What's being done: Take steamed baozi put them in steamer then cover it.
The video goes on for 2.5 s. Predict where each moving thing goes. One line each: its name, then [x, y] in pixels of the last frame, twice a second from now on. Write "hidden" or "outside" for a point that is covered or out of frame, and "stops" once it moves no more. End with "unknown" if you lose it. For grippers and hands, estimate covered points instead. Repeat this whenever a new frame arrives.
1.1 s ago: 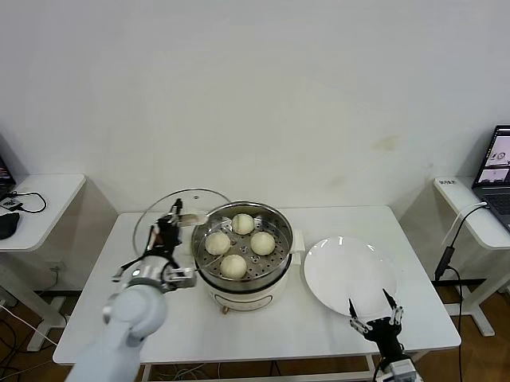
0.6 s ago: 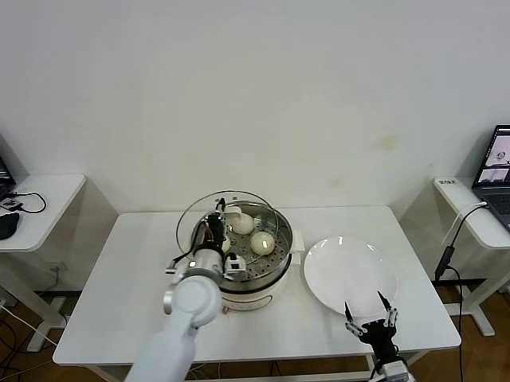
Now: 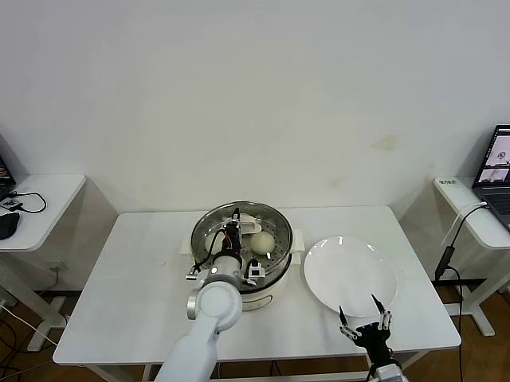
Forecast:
robot's left gripper: [239, 215] [240, 216] [243, 218] [238, 233] [176, 261] [133, 303]
robot's right gripper: [360, 305] [356, 308] [354, 309] [355, 312] [347, 313] [343, 319]

